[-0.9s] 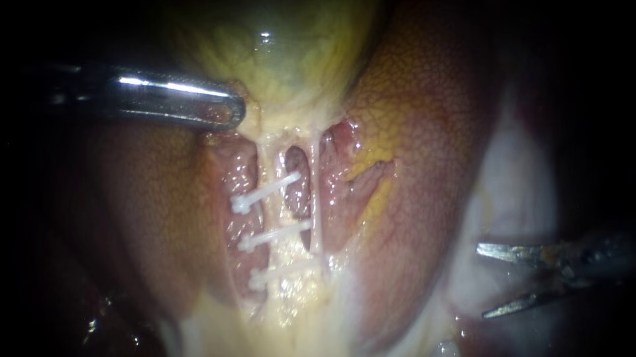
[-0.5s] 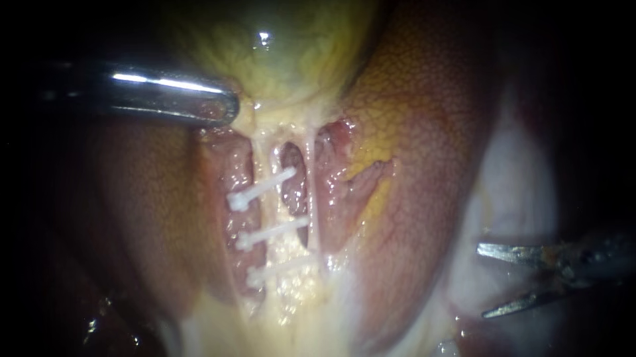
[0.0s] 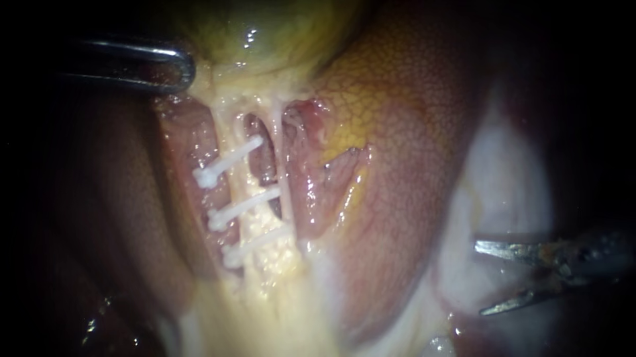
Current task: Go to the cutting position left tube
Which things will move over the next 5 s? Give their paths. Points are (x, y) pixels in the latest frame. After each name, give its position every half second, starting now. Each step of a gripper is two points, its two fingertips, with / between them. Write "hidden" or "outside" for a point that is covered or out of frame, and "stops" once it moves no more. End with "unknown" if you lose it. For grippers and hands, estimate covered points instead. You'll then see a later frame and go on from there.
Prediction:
left gripper: (195, 67)/(191, 80) (196, 70)/(192, 83) (199, 73)/(195, 85) (200, 74)/(196, 86) (200, 75)/(196, 87) (201, 77)/(197, 89) (204, 79)/(200, 91) stops
right gripper: (474, 245)/(480, 312) (443, 243)/(451, 311) (388, 223)/(401, 294) (344, 200)/(359, 269) (292, 185)/(307, 248) (278, 171)/(291, 230) (271, 162)/(283, 216) (261, 164)/(269, 215) (244, 173)/(245, 224) (208, 182)/(223, 234) (171, 191)/(205, 240)

